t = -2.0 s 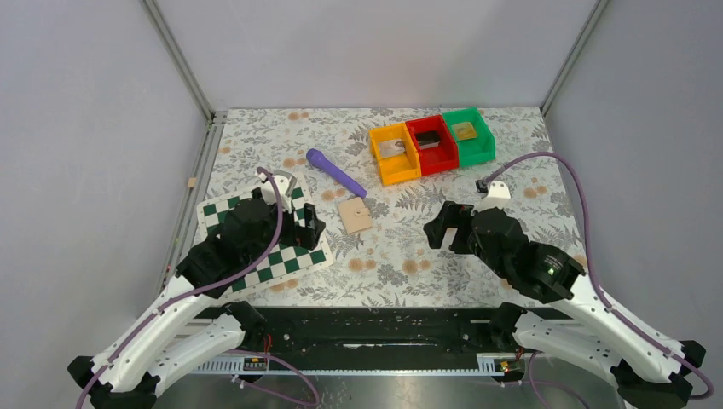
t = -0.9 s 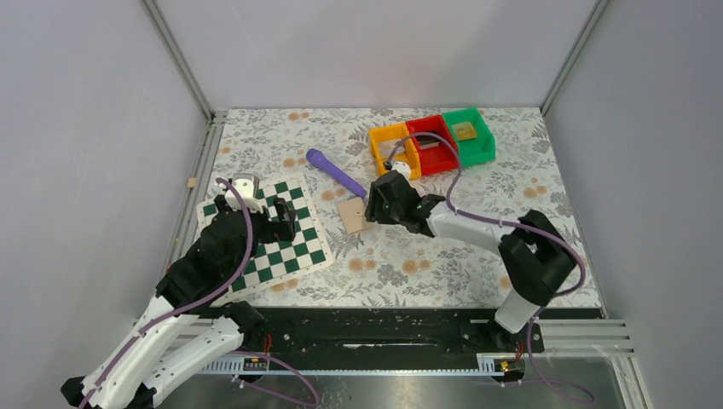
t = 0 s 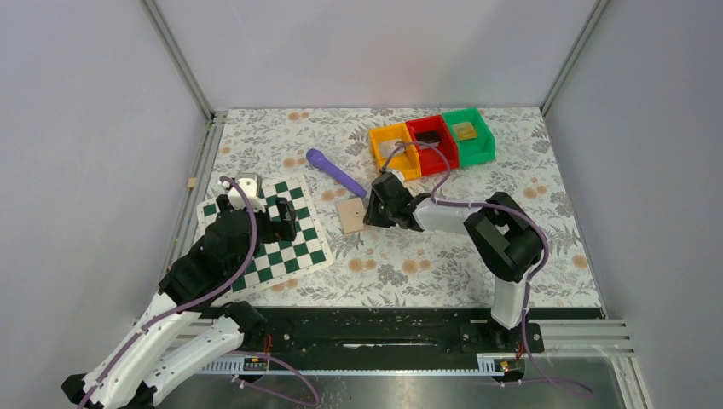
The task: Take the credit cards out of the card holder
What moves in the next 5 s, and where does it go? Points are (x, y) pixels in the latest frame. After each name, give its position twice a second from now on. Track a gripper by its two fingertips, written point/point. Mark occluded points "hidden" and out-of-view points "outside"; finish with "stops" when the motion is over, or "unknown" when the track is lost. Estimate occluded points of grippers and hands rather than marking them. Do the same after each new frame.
tan card holder: (352, 215) (355, 215) (355, 215) (355, 215) (355, 215) (357, 215) (360, 216) (360, 216) (376, 249) (391, 266) (391, 266)
robot's left gripper: (258, 209)/(294, 211) (258, 209)/(295, 211) (266, 210)/(300, 211) (305, 208)/(324, 202) (325, 213)/(338, 207) (342, 215)/(353, 211) (348, 221)/(357, 218) (349, 223)/(358, 220) (361, 264)/(366, 262) (360, 262)/(368, 260) (334, 240)/(344, 236)
robot's right gripper: (365, 220)/(370, 220) (383, 238)/(383, 238) (369, 229)/(379, 231) (385, 223)/(394, 224) (400, 236)/(408, 236) (402, 236)/(410, 237) (385, 231)/(395, 232) (370, 224)/(376, 225) (393, 256)/(393, 256) (416, 263)/(426, 265) (389, 256)/(405, 255)

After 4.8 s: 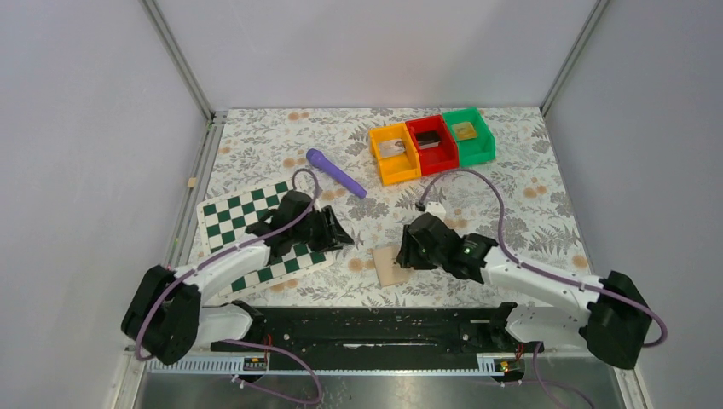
robot's left gripper: (344, 246)/(353, 242) (330, 248)/(340, 244) (332, 253)/(342, 249) (334, 254)/(344, 251) (346, 266)/(356, 263) (366, 269)/(378, 266) (377, 269)/(379, 269) (375, 270)/(377, 270) (360, 266)/(380, 266) (369, 264)/(391, 266) (371, 265)/(391, 267)
robot's right gripper: (397, 259)/(412, 258) (381, 262)/(397, 259) (387, 266)/(400, 263) (395, 263)/(397, 263) (394, 264)/(395, 264) (393, 265)/(393, 265) (392, 266)/(393, 266) (403, 265)/(404, 265) (409, 262)/(410, 262) (405, 259)/(405, 259) (404, 258)/(405, 258)

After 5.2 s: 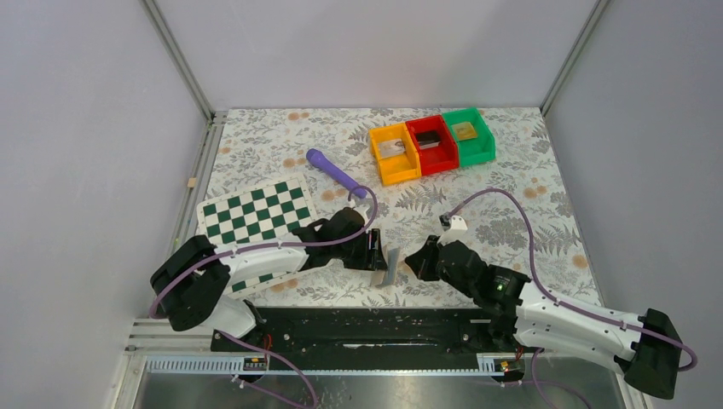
robot's left gripper: (372, 266)/(386, 267) (357, 263)/(369, 264) (354, 267)/(361, 268) (352, 276)/(357, 276) (360, 263)/(366, 263) (385, 266)/(389, 266) (370, 274)/(374, 275) (364, 279)/(368, 279) (366, 279)/(370, 279) (364, 278)/(369, 278) (370, 257)/(376, 257)
robot's right gripper: (407, 259)/(407, 258) (419, 266)/(420, 266) (412, 261)/(422, 261) (395, 267)/(402, 267) (410, 270)/(416, 271) (406, 268)/(412, 269) (406, 270)/(410, 270) (405, 270)/(409, 270) (397, 267)/(402, 268) stops

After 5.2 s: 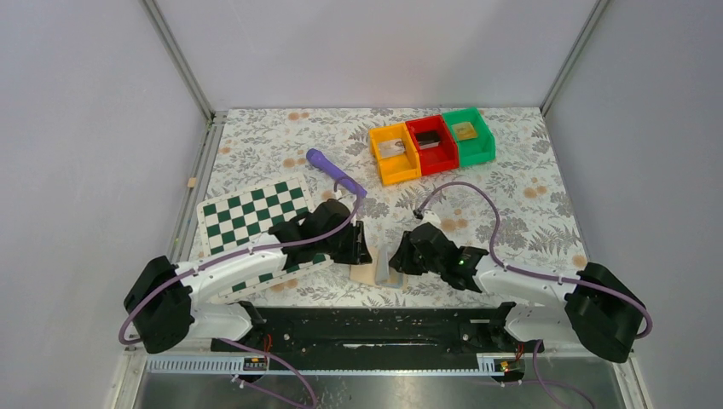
robot's left gripper: (365, 259)/(371, 260) (365, 258)/(371, 258) (367, 260)/(372, 260) (361, 272)/(365, 272) (357, 273)/(361, 274) stops
robot's right gripper: (389, 262)/(394, 263) (372, 264)/(377, 264) (369, 269)/(374, 269) (379, 265)/(383, 265) (388, 269)/(397, 269) (392, 273)/(402, 273) (392, 272)/(401, 272) (390, 270)/(400, 270) (389, 271)/(398, 271) (384, 268)/(392, 268) (377, 263)/(385, 264)

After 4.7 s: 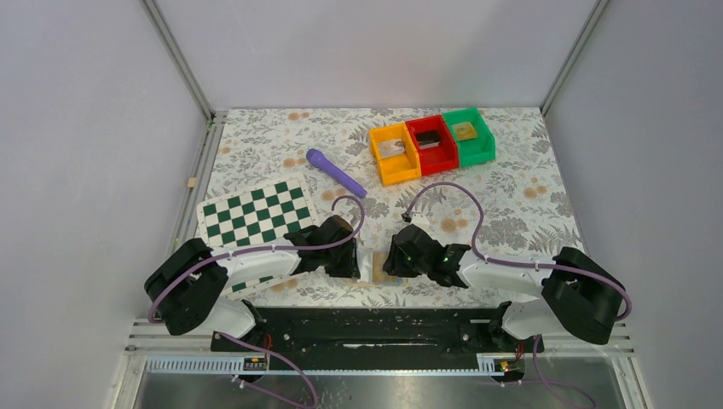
robot's left gripper: (356, 276)/(359, 276) (356, 276)/(360, 276) (354, 276)/(358, 276) (346, 270)/(350, 270) (343, 265)/(347, 265) (355, 267)/(357, 267) (353, 276)/(355, 276) stops
robot's right gripper: (383, 267)/(391, 268) (371, 263)/(378, 263) (367, 271)/(374, 271) (361, 270)/(370, 270) (360, 269)/(370, 269) (363, 268)/(371, 268) (366, 265)/(374, 266) (364, 265)/(373, 266) (366, 265)/(368, 266) (374, 266)/(374, 266) (375, 267)/(375, 267)

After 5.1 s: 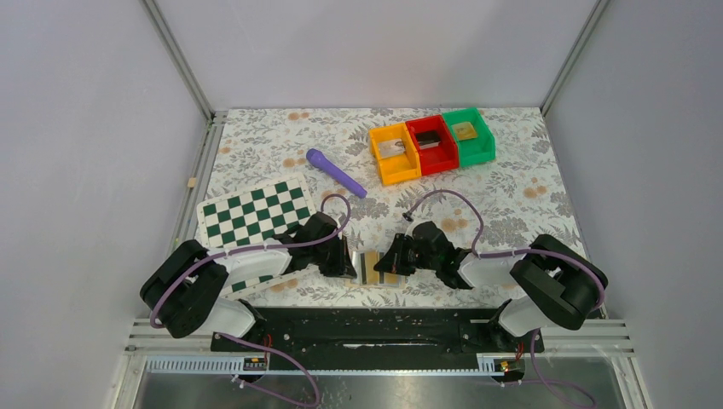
gold credit card: (371, 267) (373, 267) (374, 266) (378, 265) (387, 265) (388, 255) (382, 239) (376, 239) (376, 242) (378, 239) (372, 238)
robot's left gripper: (354, 276)/(356, 276) (355, 275)/(356, 275) (355, 275)/(357, 275) (355, 275)/(357, 274) (355, 275)/(356, 274) (355, 263)/(362, 262) (358, 232)/(375, 227) (362, 232)/(374, 227) (368, 239)/(371, 237) (368, 239)/(368, 239) (361, 236)/(361, 236)
robot's right gripper: (375, 267)/(375, 267) (378, 267)/(378, 267) (380, 266)/(380, 266) (382, 265)/(382, 265) (391, 264)/(391, 264) (404, 251)/(404, 251) (389, 241)/(389, 241) (384, 244)/(384, 244) (381, 248)/(381, 248) (382, 260)/(396, 243) (391, 249)/(406, 241)

